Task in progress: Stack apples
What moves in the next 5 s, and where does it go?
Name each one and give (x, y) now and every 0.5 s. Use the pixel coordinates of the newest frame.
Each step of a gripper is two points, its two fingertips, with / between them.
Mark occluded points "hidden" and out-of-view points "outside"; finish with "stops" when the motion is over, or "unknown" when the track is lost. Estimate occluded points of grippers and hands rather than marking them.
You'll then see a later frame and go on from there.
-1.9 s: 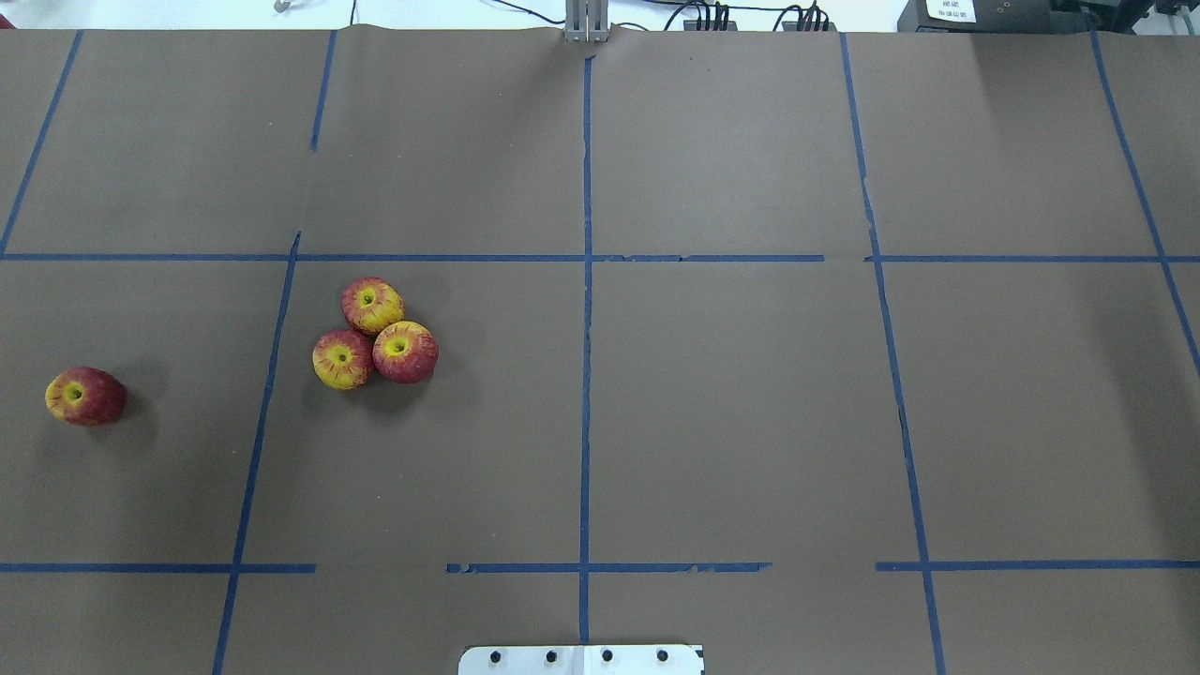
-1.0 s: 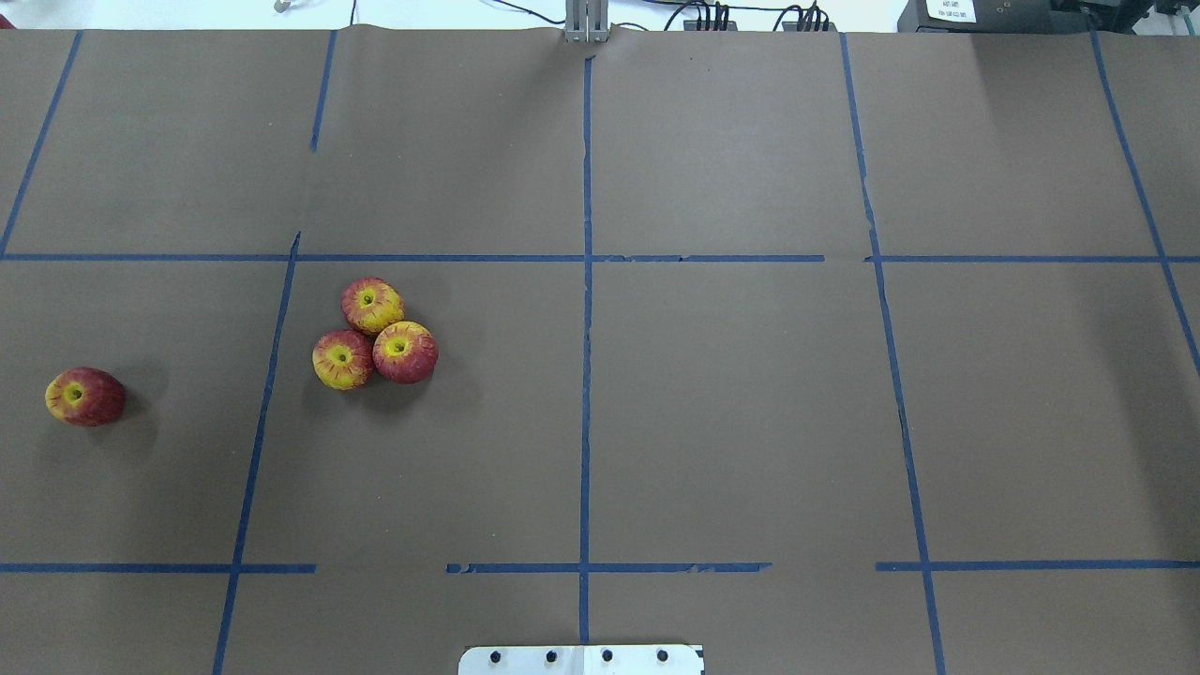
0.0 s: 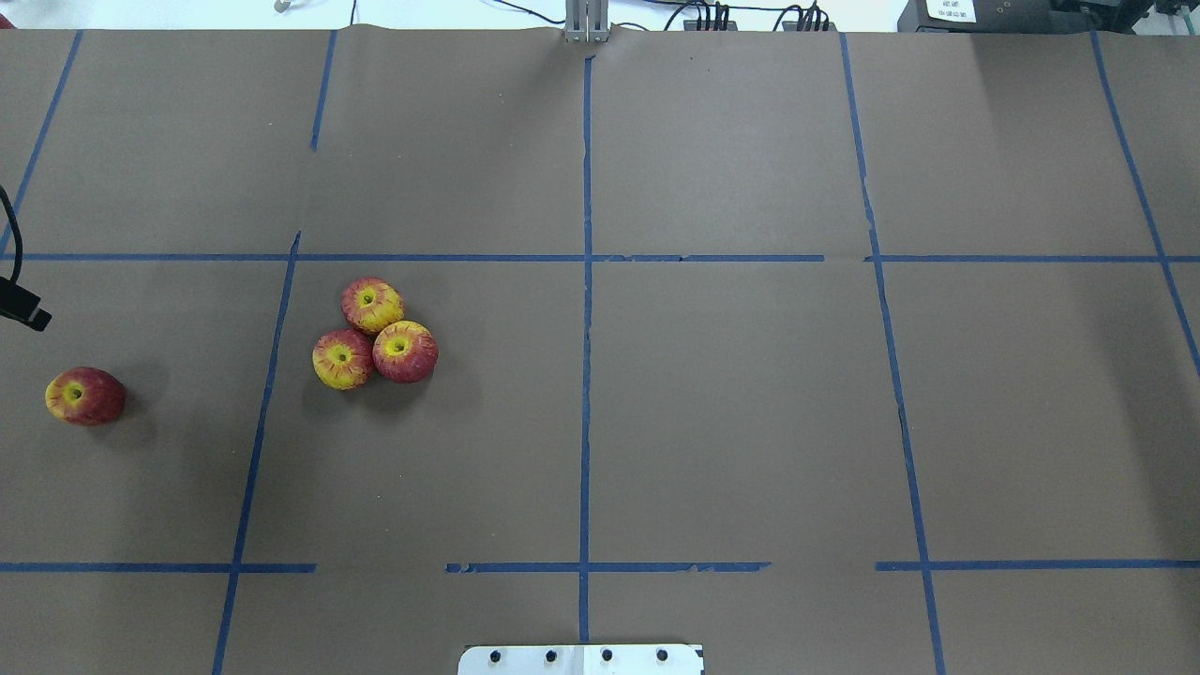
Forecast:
red-yellow apple: (84, 396) (84, 396) (84, 396) (84, 396) (84, 396) (84, 396) (79, 396) (156, 350) (233, 304) (283, 314) (333, 325)
robot's left gripper: outside/(44, 325) (41, 384)/(108, 394) (32, 394)/(102, 404) (34, 395)/(104, 406) (46, 390)/(115, 401) (51, 390)/(120, 401) (59, 392)/(121, 401) (89, 379)/(141, 387) (212, 308)/(263, 308) (313, 309)/(367, 304) (328, 330)/(382, 325)

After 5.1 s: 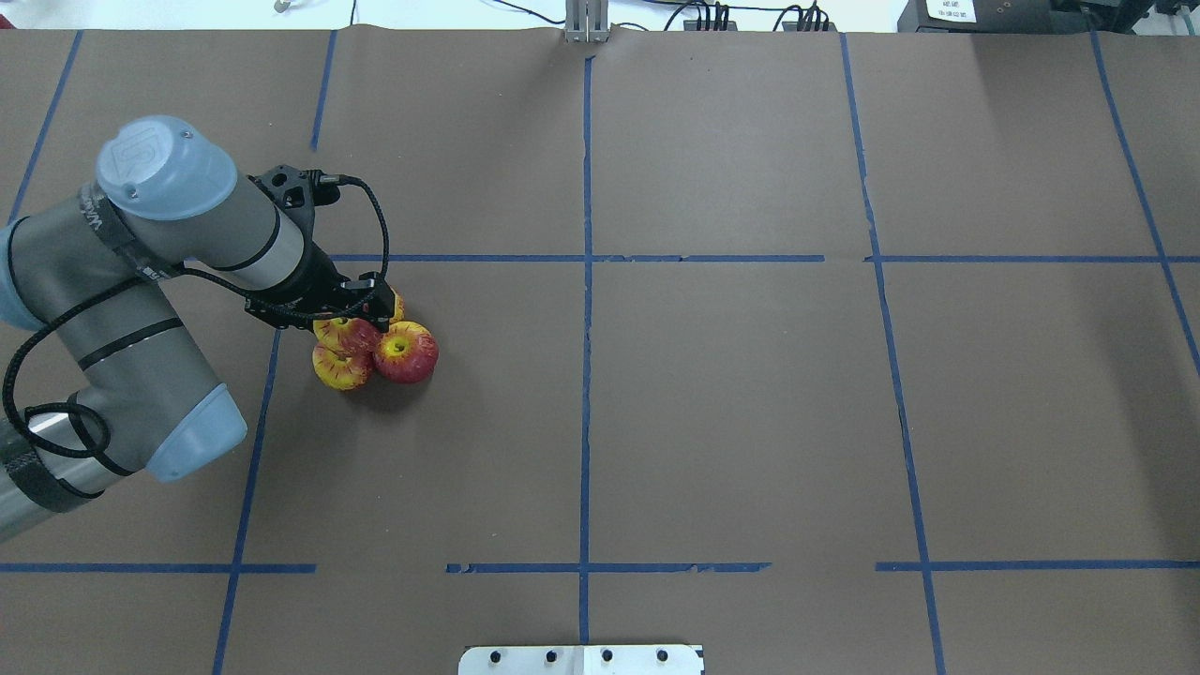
robot's left gripper: (330, 331)/(383, 327) (334, 336)/(387, 332) (335, 337)/(388, 334) (337, 337)/(390, 334) (330, 335)/(398, 331) (326, 323)/(396, 319) (247, 251)/(322, 245) (47, 219)/(124, 233) outside outside outside

